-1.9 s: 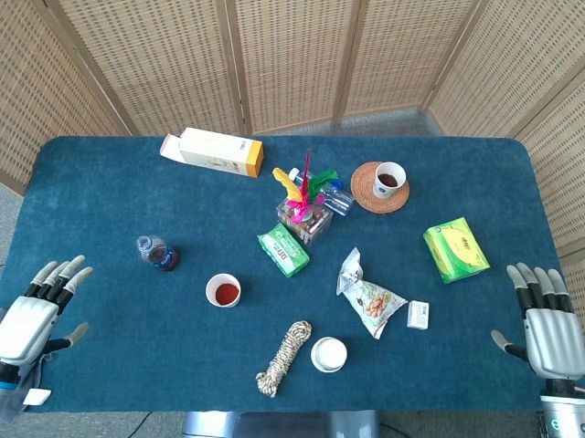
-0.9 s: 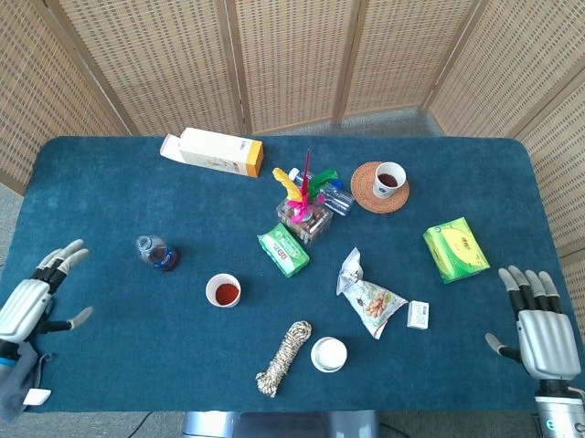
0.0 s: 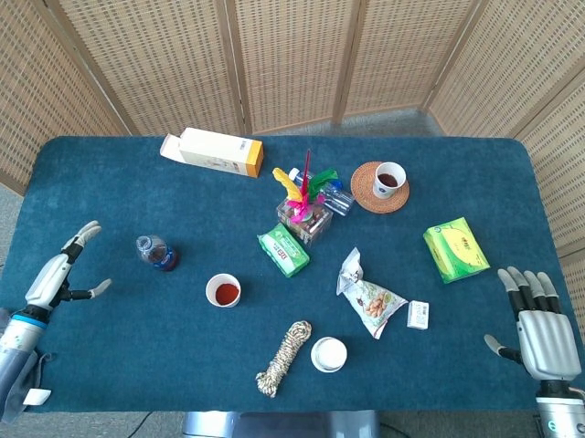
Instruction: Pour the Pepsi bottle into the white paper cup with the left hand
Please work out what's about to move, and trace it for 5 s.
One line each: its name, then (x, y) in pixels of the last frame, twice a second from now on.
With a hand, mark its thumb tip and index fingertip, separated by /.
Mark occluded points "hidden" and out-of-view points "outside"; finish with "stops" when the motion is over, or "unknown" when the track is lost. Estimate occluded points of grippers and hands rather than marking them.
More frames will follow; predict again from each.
left robot hand: (110, 280)/(101, 227) (125, 274)/(117, 224) (143, 269)/(136, 220) (155, 267)/(148, 218) (161, 266)/(155, 217) (166, 264)/(159, 215) (168, 262)/(166, 225) (165, 259)/(166, 233) (162, 261)/(166, 235) (163, 267)/(171, 241) (167, 272)/(179, 248)
right robot hand: (485, 336)/(500, 270) (484, 338)/(498, 272) (486, 337)/(499, 271) (486, 336)/(501, 270) (486, 336)/(501, 270) (487, 336)/(502, 270) (488, 335)/(504, 270) (489, 335)/(505, 269) (490, 335)/(507, 269) (492, 334)/(510, 268) (495, 333)/(514, 267)

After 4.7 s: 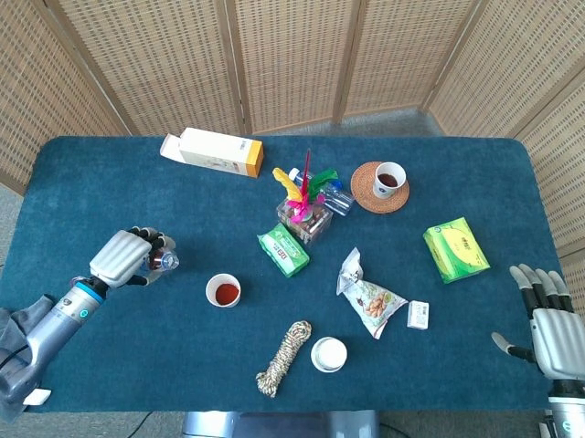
Pepsi bottle: (157, 259) (165, 264) (180, 260) (188, 255) (191, 252) (193, 250) (197, 246) (196, 247) (190, 251) (165, 247) (139, 246)
left robot hand: (164, 269)/(174, 244) (170, 275)/(183, 251) (184, 271)/(198, 248) (193, 268)/(209, 247) (197, 267)/(215, 251) (199, 265)/(218, 251) (203, 263)/(224, 249) (202, 264)/(223, 249) (195, 265)/(214, 246) (173, 260)/(185, 233) (150, 256)/(151, 228)
right robot hand: (494, 334)/(512, 267) (495, 333)/(516, 266) (499, 332)/(521, 266) (500, 332)/(524, 266) (501, 332)/(524, 266) (501, 332)/(524, 266) (502, 332)/(526, 266) (503, 332)/(526, 265) (501, 332)/(524, 265) (497, 334)/(518, 267) (492, 336)/(510, 270)

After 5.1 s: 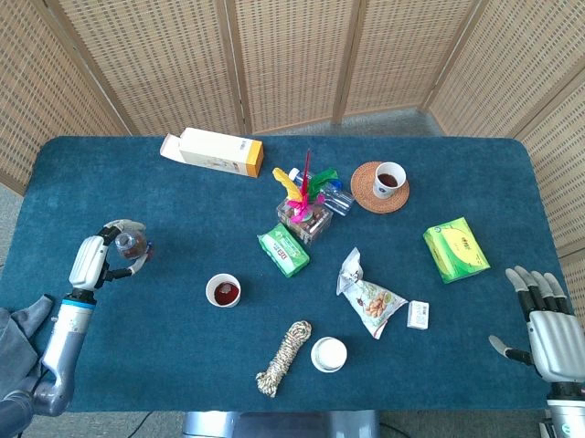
Pepsi bottle: (133, 245) (139, 245) (145, 247) (151, 250) (148, 252) (144, 250) (144, 252) (144, 255) stops
left robot hand: (145, 255)/(144, 228) (152, 250)/(150, 225) (158, 252)/(154, 226) (163, 255)/(156, 225) (159, 258)/(142, 215) (156, 256)/(138, 212) (156, 258)/(139, 214) (159, 265)/(141, 218) (155, 265)/(136, 217) (150, 266)/(129, 217) (134, 273)/(112, 220)
right robot hand: (491, 337)/(508, 270) (488, 338)/(505, 271) (488, 338)/(505, 271) (488, 338)/(505, 271) (487, 339)/(503, 271) (486, 339)/(502, 272) (486, 339)/(500, 273) (484, 339)/(500, 273) (484, 339)/(499, 273) stops

